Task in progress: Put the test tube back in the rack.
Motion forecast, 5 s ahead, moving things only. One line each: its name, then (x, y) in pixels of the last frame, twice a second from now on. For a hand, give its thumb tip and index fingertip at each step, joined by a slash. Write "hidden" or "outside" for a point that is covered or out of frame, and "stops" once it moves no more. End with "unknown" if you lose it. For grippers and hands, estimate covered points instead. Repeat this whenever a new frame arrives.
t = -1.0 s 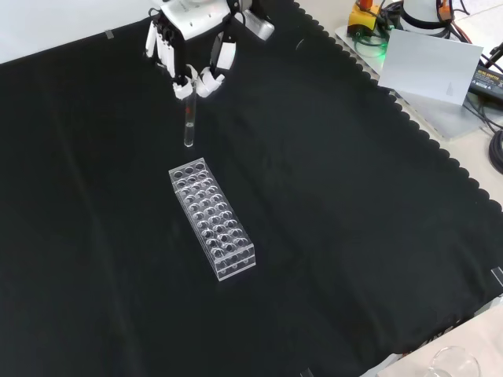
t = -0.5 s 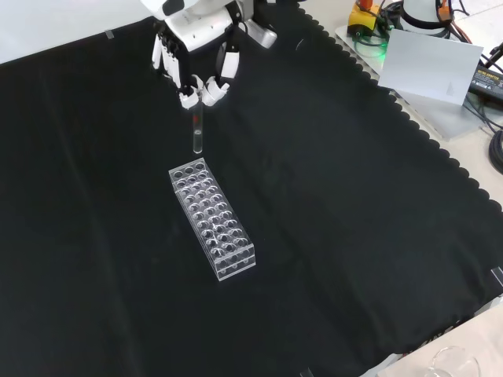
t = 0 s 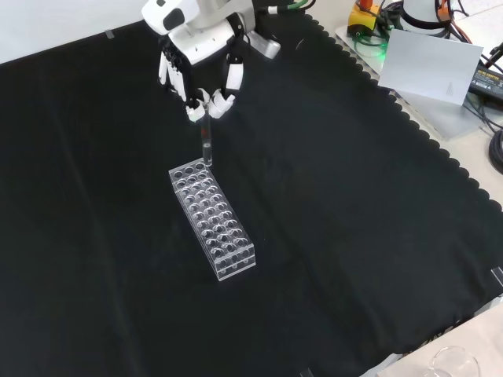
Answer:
clear glass test tube: (206, 135) (213, 148) (219, 158) (221, 165) (221, 171) (219, 176) (216, 178) (216, 180) (217, 181) (219, 182) (219, 185)
white and black robot hand: (213, 112)/(199, 116) (219, 126)/(205, 130) (224, 137)/(210, 141) (226, 145)/(211, 150) (226, 153)/(212, 157) (224, 158)/(210, 163) (220, 160)/(207, 165) (221, 162)/(207, 167) (223, 163)/(209, 168) (224, 164)/(211, 169) (225, 167)/(211, 172)

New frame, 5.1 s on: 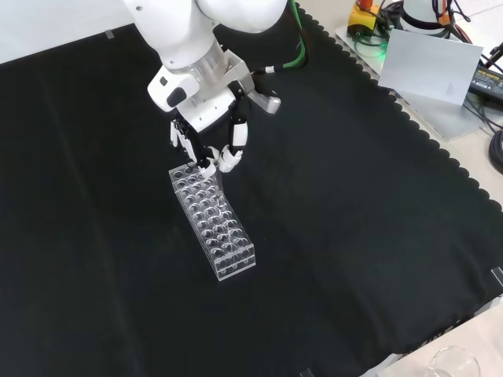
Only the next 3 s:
clear glass test tube: (219, 185) (220, 188) (222, 191) (223, 196) (224, 201) (224, 204) (224, 207)
white and black robot hand: (224, 168)/(211, 173) (226, 170)/(213, 175) (229, 174)/(216, 179) (230, 179)/(218, 185) (234, 184)/(215, 191) (238, 188)/(204, 197) (241, 191)/(195, 203)

